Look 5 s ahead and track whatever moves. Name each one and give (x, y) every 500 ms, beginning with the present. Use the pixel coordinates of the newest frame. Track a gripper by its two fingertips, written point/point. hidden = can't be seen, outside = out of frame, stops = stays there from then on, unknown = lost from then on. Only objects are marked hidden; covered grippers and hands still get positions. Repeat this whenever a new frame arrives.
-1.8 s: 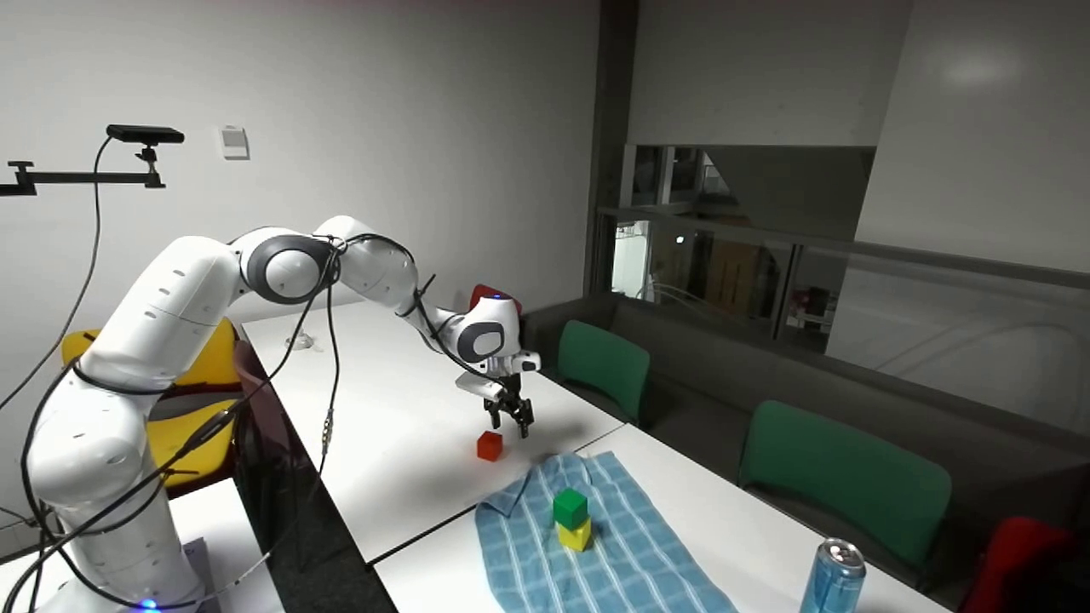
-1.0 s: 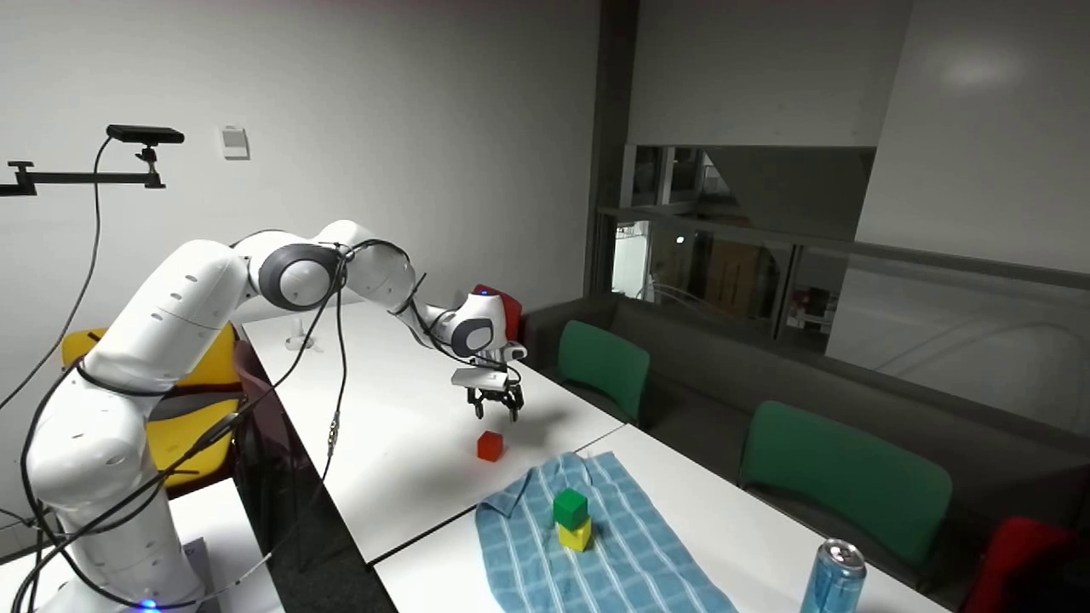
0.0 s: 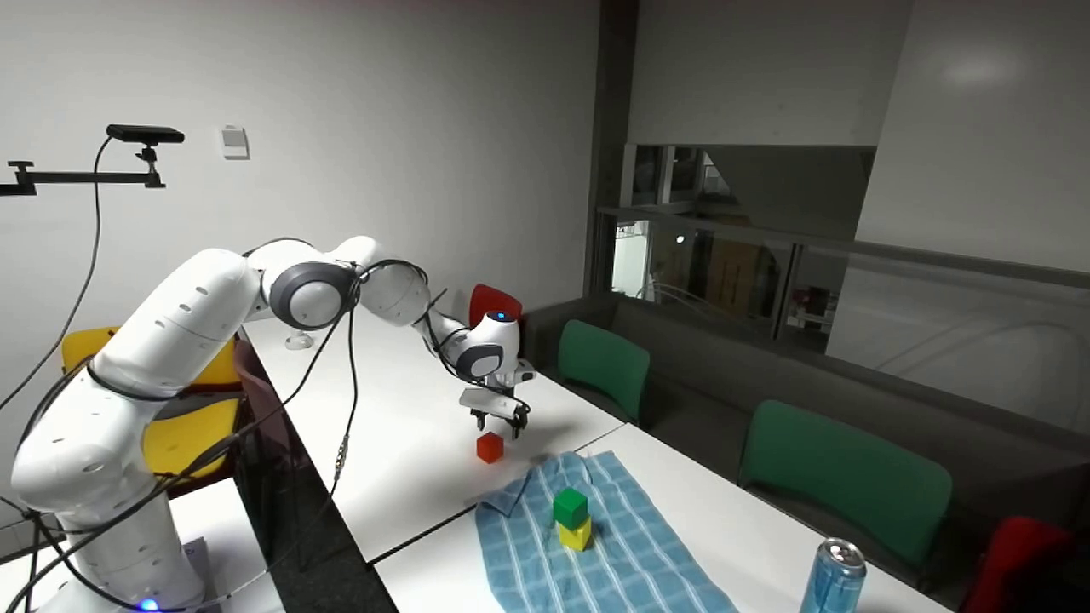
red cube: (490, 448) (490, 448) (489, 448) (493, 444) (497, 439) (504, 438) (521, 455) (532, 472) stops
gripper: (514, 438)/(484, 430) (511, 443)/(482, 431) (504, 452)/(480, 436) (496, 451)/(483, 440) (500, 444)/(488, 433) (511, 441)/(500, 429) (533, 463)/(521, 450) (539, 474)/(526, 461) stops

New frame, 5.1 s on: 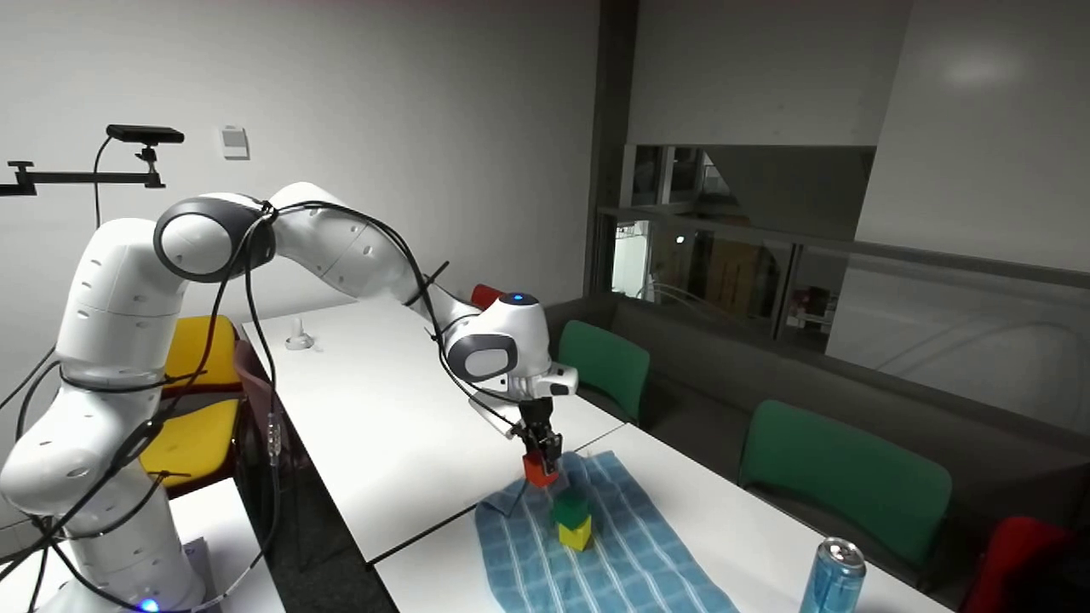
red cube: (542, 470) (544, 460) (548, 470) (556, 478) (563, 486) (566, 490) stops
gripper: (550, 473)/(534, 460) (554, 465)/(537, 451) (558, 476)/(542, 461) (567, 492)/(551, 476) (574, 493)/(557, 477) (578, 494)/(561, 478) (581, 499)/(563, 483) (585, 507)/(561, 484) stops

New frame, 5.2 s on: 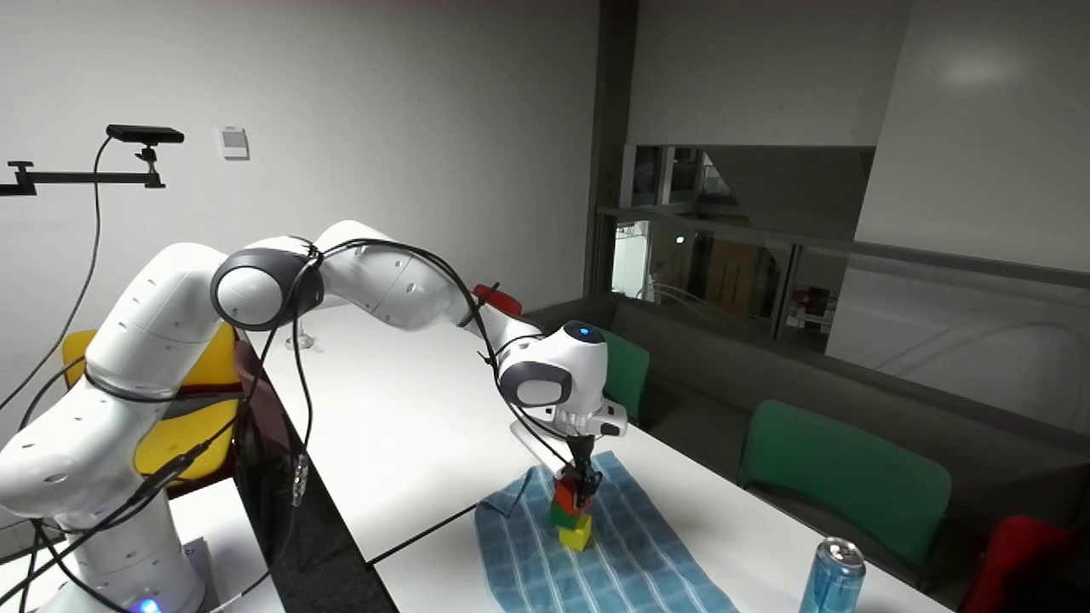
gripper: (578, 507)/(561, 490) (578, 507)/(561, 490) (576, 507)/(559, 489) (576, 506)/(559, 489) (575, 505)/(558, 488) (580, 507)/(552, 478) (579, 507)/(552, 478) (579, 503)/(554, 473) (569, 482)/(547, 450) (516, 475)/(503, 440) (482, 505)/(479, 468)

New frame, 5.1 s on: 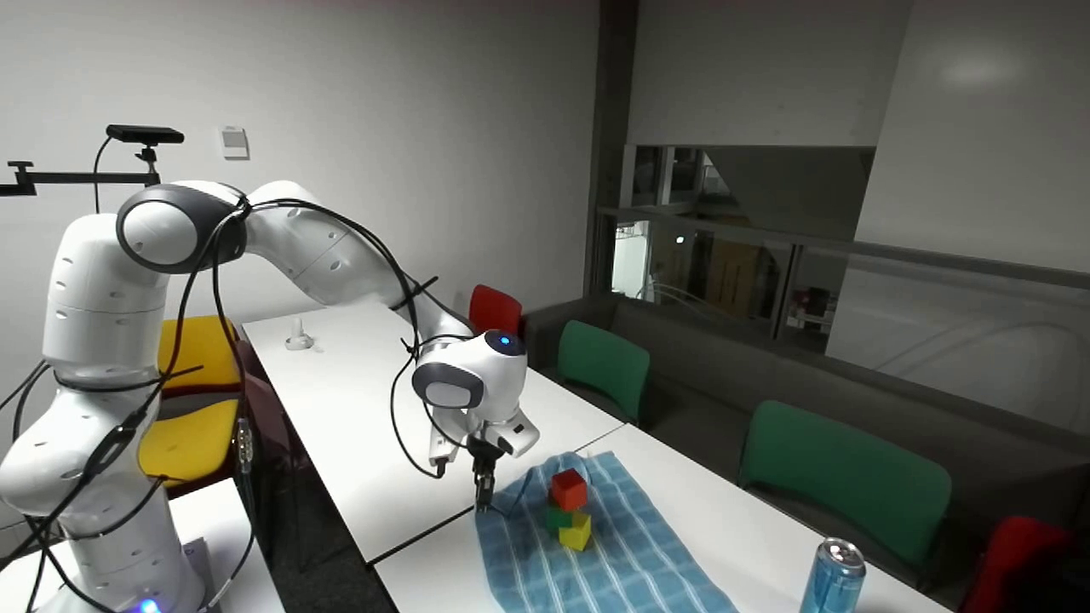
gripper: (480, 511)/(478, 475) (481, 514)/(479, 477) (485, 514)/(483, 485) (492, 509)/(491, 500) (507, 509)/(507, 508) (519, 515)/(519, 515) (530, 516)/(530, 515) (542, 513)/(542, 513) (549, 517)/(549, 516) (544, 516)/(544, 516) (522, 509)/(522, 509)

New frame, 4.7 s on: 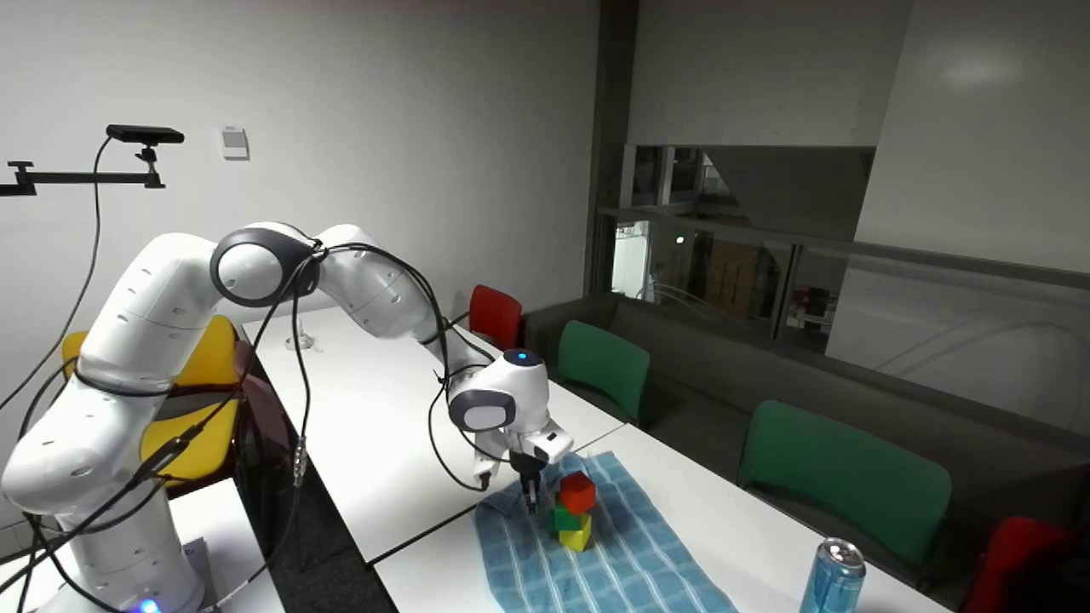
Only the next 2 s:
gripper: (534, 513)/(534, 513) (516, 508)/(516, 508) (503, 502)/(503, 502) (512, 505)/(512, 505) (522, 507)/(522, 507)

